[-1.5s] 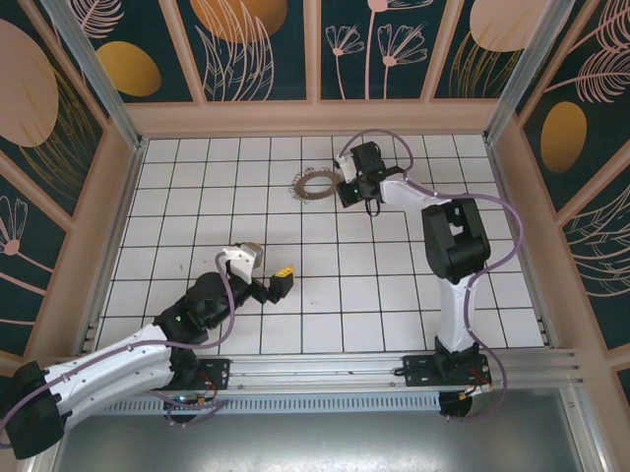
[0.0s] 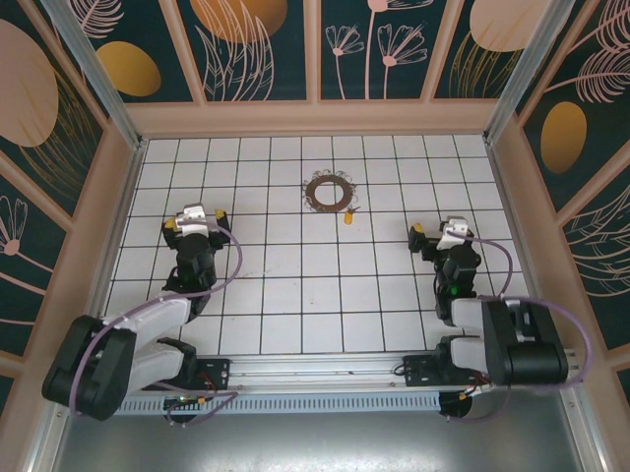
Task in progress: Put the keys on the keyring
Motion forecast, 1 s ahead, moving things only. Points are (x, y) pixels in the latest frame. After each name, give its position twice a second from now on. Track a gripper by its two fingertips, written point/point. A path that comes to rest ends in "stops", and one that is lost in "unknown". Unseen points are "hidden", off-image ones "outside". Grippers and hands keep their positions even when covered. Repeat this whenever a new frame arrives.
robot's left gripper: (177, 218)/(214, 212) (167, 221)/(203, 215) (165, 217)/(200, 211)
robot's right gripper: (420, 224)/(455, 226) (424, 211)/(457, 214) (426, 210)/(460, 214)

